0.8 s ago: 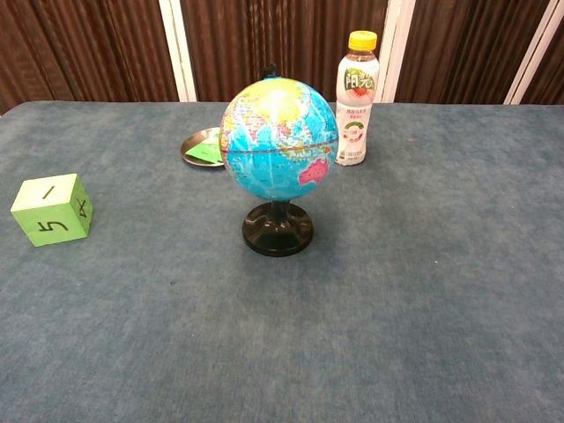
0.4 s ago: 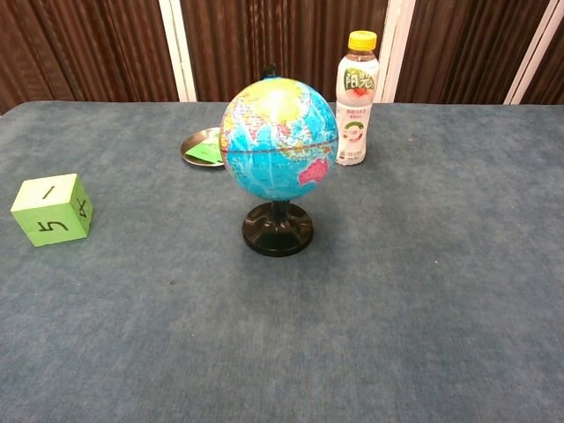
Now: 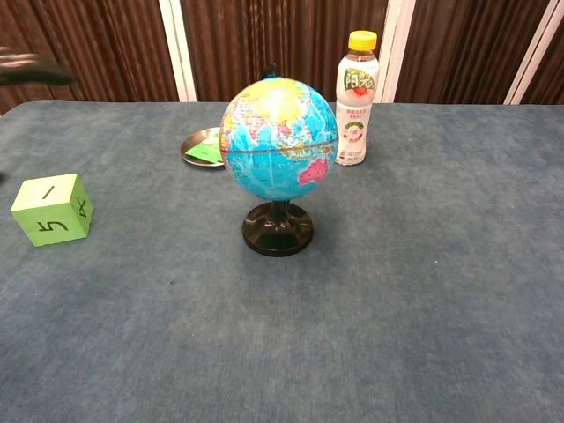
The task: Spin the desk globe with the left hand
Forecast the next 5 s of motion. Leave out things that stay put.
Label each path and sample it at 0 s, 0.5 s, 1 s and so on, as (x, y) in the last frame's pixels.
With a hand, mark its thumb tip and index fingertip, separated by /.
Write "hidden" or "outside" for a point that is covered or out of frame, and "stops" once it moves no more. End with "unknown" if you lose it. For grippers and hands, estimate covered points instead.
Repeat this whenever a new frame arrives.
left robot hand: (2, 178)/(74, 80) (213, 121)/(277, 18) (282, 123)/(337, 27) (298, 133)/(348, 45) (245, 122)/(297, 32) (262, 123)/(312, 32) (302, 135)/(351, 46) (256, 143)/(302, 54) (239, 130)/(292, 24) (330, 130)/(378, 34) (293, 143)/(338, 51)

